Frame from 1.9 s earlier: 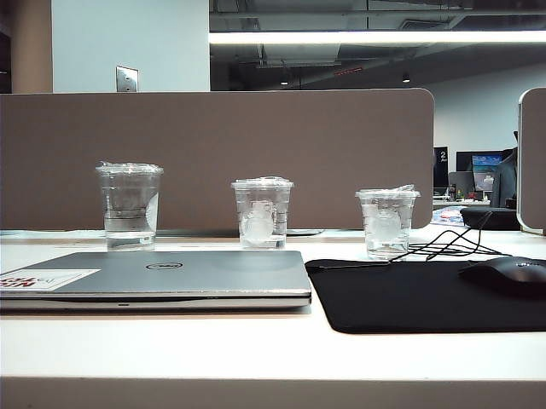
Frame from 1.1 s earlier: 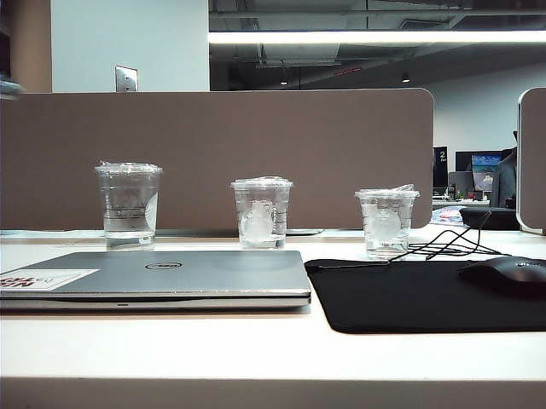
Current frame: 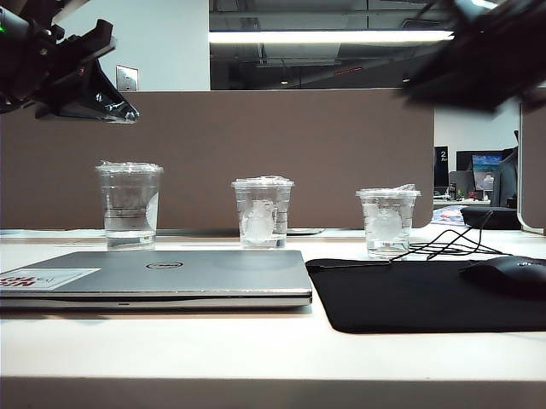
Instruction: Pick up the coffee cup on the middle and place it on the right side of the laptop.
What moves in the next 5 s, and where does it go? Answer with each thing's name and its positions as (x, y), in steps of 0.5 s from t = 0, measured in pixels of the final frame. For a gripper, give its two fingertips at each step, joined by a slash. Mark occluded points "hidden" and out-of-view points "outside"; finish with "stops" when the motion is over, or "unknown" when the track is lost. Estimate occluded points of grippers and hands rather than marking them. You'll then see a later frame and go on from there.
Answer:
clear plastic lidded cup: (262, 213) (262, 213) (260, 213) (258, 212) (258, 212) (254, 212) (253, 210) (253, 207) (269, 185) (319, 169) (348, 193)
robot's left gripper: (135, 119)/(135, 119) (136, 110)/(136, 110) stops
robot's right gripper: (394, 100)/(405, 109) (280, 197)/(316, 212) (246, 209)/(288, 212) (245, 220)/(287, 225) (242, 230)/(284, 238) (235, 226)/(276, 235) (243, 228)/(269, 233) (242, 219)/(267, 225) (259, 193)/(284, 201) (310, 180)/(340, 189) (347, 214)/(380, 221)

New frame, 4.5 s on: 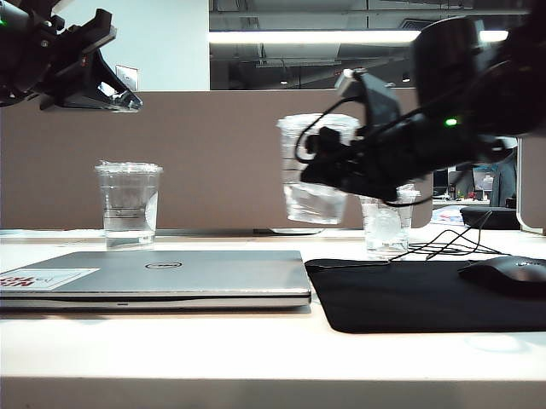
clear plastic lidded cup: (317, 168) (347, 192) (361, 210) (362, 224) (360, 227) stops
robot's left gripper: (139, 107)/(139, 107) (139, 107)/(139, 107) (139, 107)/(139, 107) (139, 107)/(139, 107) (139, 107)/(139, 107) (139, 107)/(139, 107) (139, 105)/(139, 105) (113, 84)/(113, 84) (34, 27)/(34, 27) outside outside
robot's right gripper: (307, 180)/(337, 188) (347, 214)/(380, 221) (348, 220)/(380, 225) (348, 237)/(385, 242) (340, 238)/(392, 245) (343, 223)/(397, 231) (372, 215)/(430, 226) (428, 151)/(461, 166) (518, 40)/(519, 41) outside outside

